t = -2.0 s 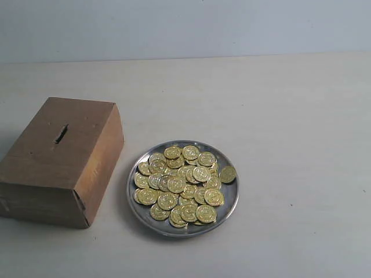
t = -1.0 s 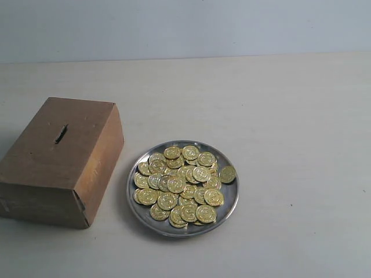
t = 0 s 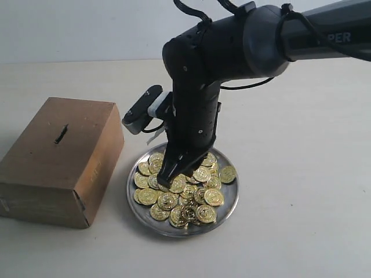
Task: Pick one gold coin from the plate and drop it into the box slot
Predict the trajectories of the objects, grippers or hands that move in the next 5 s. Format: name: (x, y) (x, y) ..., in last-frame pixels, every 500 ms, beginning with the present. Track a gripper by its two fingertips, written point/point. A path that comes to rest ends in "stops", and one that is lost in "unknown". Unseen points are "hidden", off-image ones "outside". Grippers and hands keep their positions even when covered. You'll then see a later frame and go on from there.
gold coin: (193, 175) (193, 175) (193, 175) hidden hidden hidden hidden (188, 183) (187, 184) (187, 182) (187, 177)
robot's right gripper: (185, 175)/(193, 163) (193, 173)/(211, 153) (193, 183)/(211, 164) (191, 182)/(209, 164) (191, 185)/(209, 167) (192, 184)/(208, 167) (195, 184)/(211, 167) (199, 187)/(214, 170) (196, 190)/(214, 171) (198, 188)/(216, 171) (200, 184)/(217, 169)

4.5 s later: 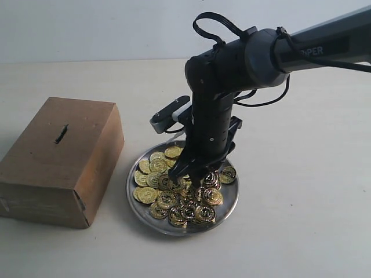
robot's left gripper: outside outside outside outside outside outside outside outside outside (12, 122)/(29, 191) (99, 172)/(84, 230)
robot's right gripper: (198, 188)/(216, 171) (200, 184)/(217, 169) (199, 188)/(216, 172) (202, 194)/(219, 176) (204, 198)/(222, 179) (207, 201)/(225, 182) (209, 201)/(224, 184) (211, 201)/(224, 186) (194, 175)/(208, 159) (145, 183)/(154, 163) (118, 200)/(125, 178)

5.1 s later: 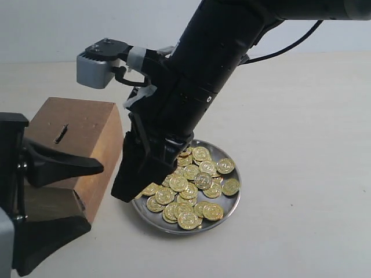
gold coin: hidden hidden hidden (73, 106) (55, 102) (50, 119) (54, 125) hidden hidden hidden hidden
robot's left gripper: (110, 166)/(95, 223) (140, 157)/(130, 186) (134, 176)/(133, 178) (107, 139)/(107, 141) (48, 92)/(49, 92) (57, 131)/(58, 131) (62, 129)/(63, 129) (60, 129)/(65, 129) (23, 51)/(24, 51) outside outside
robot's right gripper: (117, 200)/(124, 178) (117, 200)/(124, 178) (117, 201)/(124, 178) (177, 128)/(188, 107) (240, 64)/(241, 64) (242, 93)/(242, 93) (241, 91)/(241, 91) (240, 91)/(241, 91) outside outside (359, 145)/(360, 144)

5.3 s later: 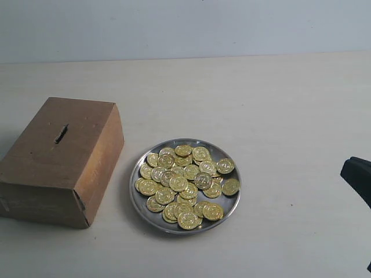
robot's right gripper: (344, 174)/(344, 174) (342, 178)/(343, 178) outside outside outside outside stops

